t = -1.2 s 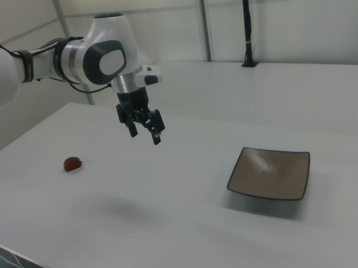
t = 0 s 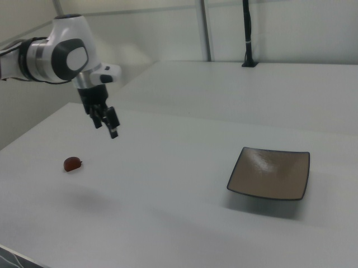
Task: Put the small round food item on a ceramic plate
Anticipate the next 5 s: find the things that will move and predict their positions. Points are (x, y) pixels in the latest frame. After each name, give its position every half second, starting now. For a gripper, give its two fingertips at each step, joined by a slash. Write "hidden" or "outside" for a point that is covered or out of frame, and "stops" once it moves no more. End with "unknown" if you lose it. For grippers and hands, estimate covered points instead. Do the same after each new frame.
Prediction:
small reddish-brown food item: (72, 164) (72, 164) (72, 164) (72, 164) (71, 164) (82, 161) (101, 155) (121, 149) (189, 140) (224, 146) (242, 158)
gripper: (119, 137)/(104, 128) (89, 144)/(78, 133) (78, 150)/(67, 139) (78, 161)/(67, 151) (78, 168)/(66, 159) (76, 165)/(72, 162) (78, 155)/(75, 154) (116, 150)/(114, 150) (191, 142)/(188, 143) (256, 148)/(253, 149) (274, 164)/(267, 165)

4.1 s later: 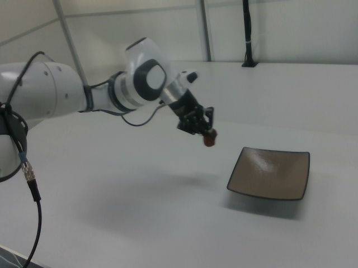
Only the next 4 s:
small reddish-brown food item: (210, 137) (229, 149) (247, 161) (266, 173) (270, 175) stops
gripper: (212, 138)/(210, 140) (265, 153)/(262, 154) (277, 165)/(263, 165) (281, 162)/(256, 164) (280, 163)/(255, 164) (242, 162)/(217, 158) (196, 154)/(173, 146) (162, 144)/(138, 136) (155, 143)/(130, 136)

